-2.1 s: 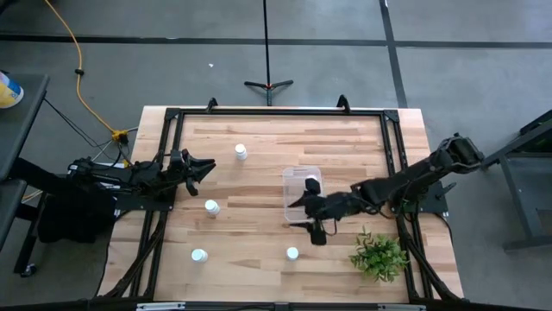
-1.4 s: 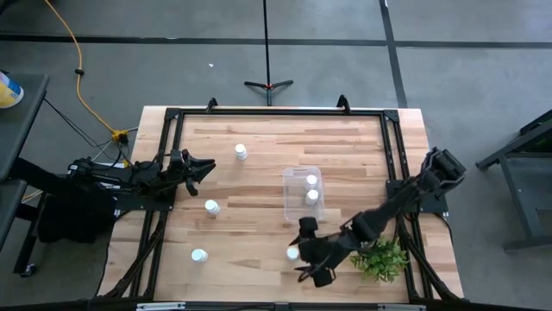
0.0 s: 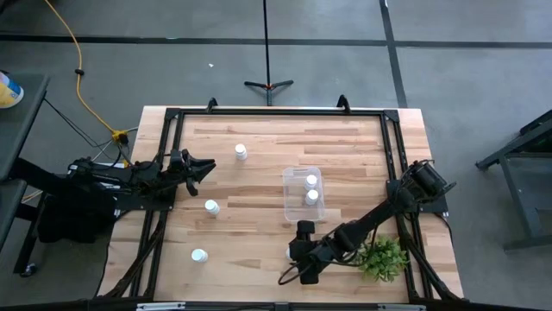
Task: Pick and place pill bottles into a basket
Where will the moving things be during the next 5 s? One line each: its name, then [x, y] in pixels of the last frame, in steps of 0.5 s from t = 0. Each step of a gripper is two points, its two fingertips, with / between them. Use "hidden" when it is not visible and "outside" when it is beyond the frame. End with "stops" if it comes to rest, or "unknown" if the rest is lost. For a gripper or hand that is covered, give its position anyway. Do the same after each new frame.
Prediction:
white pill bottle: [292, 254] [292, 254] [292, 255] hidden hidden hidden hidden hidden [274, 179] [288, 181] [302, 183]
robot's right gripper: [290, 264]/[289, 246] [289, 264]/[288, 249] [290, 264]/[289, 251] [290, 264]/[291, 255] [282, 243]/[284, 233] [282, 202]/[285, 193] [257, 165]/[261, 156] [284, 188]/[289, 181] [258, 180]/[262, 172] [256, 188]/[259, 181] [295, 188]/[299, 181]

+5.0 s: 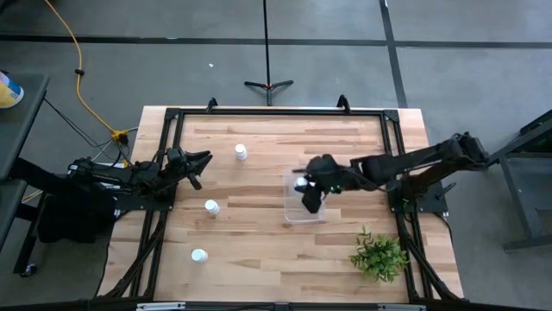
white pill bottle: [302, 183] hidden hidden hidden hidden hidden hidden hidden [311, 213] stops
robot's right gripper: [295, 188]/[299, 181] [305, 205]/[309, 197] [309, 205]/[314, 199] [307, 206]/[313, 201] [308, 206]/[313, 200] [307, 209]/[312, 202] [307, 212]/[313, 204] [306, 214]/[313, 205] [304, 209]/[311, 200] [286, 194]/[288, 187] [303, 176]/[303, 176]

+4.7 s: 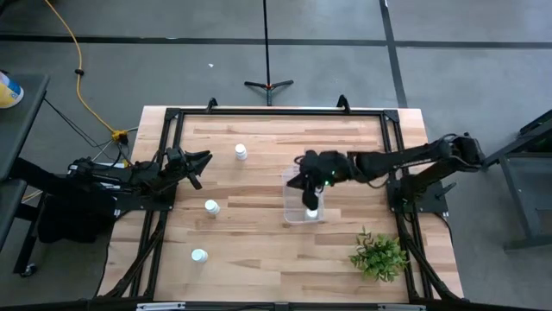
robot's left gripper: [209, 151]/[212, 155] [210, 152]/[213, 156] [210, 152]/[213, 156] [210, 152]/[212, 156] [210, 153]/[213, 157] [205, 141]/[209, 153] [223, 131]/[231, 144] [240, 125]/[246, 134] [240, 126]/[247, 142] [239, 137]/[246, 152] [239, 141]/[246, 156]
robot's right gripper: [287, 185]/[287, 185] [319, 175]/[319, 175] [346, 170]/[346, 170] [349, 170]/[349, 170] [348, 168]/[348, 168] stops

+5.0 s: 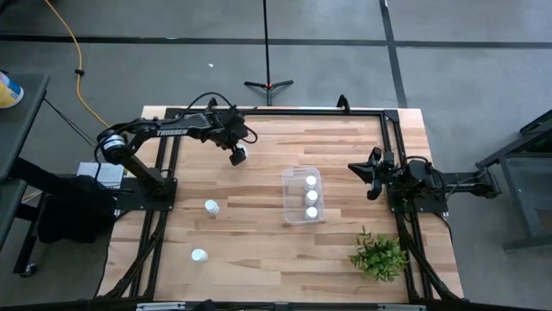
white pill bottle: [241, 152] [240, 151] hidden [247, 149] [263, 153] [286, 163] [295, 173] [296, 179] stops
robot's left gripper: [239, 141]/[246, 156] [240, 142]/[247, 154] [241, 144]/[245, 152] [243, 147]/[247, 155] [266, 144]/[269, 153] [287, 152]/[289, 163] [295, 164]/[297, 175] [297, 173]/[299, 183] [296, 176]/[298, 186] stops

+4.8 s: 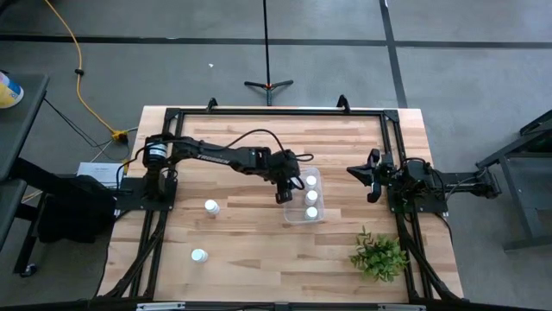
white pill bottle: [212, 207] [212, 207] [212, 207] [212, 207] [212, 207] [212, 207] [213, 207] [214, 206] [215, 206] [219, 202] [244, 195]
robot's left gripper: [294, 178]/[296, 188] [294, 177]/[296, 189] [293, 175]/[296, 192] [285, 169]/[287, 187] [236, 180]/[238, 196] [215, 200]/[216, 217] [201, 200]/[203, 216] [211, 200]/[213, 215] [213, 201]/[215, 215] [215, 201]/[215, 213] [248, 185]/[248, 198]

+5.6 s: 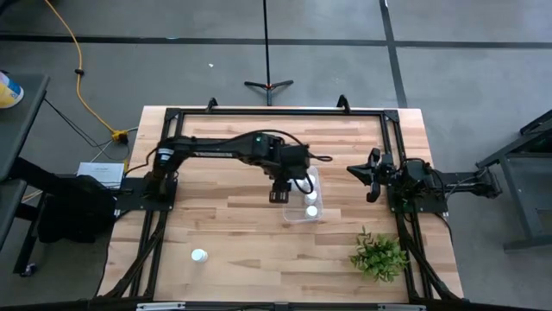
white pill bottle: [289, 183] [292, 194] stops
robot's left gripper: [290, 174]/[289, 187] [290, 184]/[288, 196] [288, 185]/[285, 197] [288, 186]/[285, 197] [289, 186]/[286, 197] [289, 184]/[285, 198] [286, 184]/[282, 198] [268, 177]/[267, 192] [247, 177]/[250, 196] [224, 211]/[229, 232] [193, 232]/[198, 249]

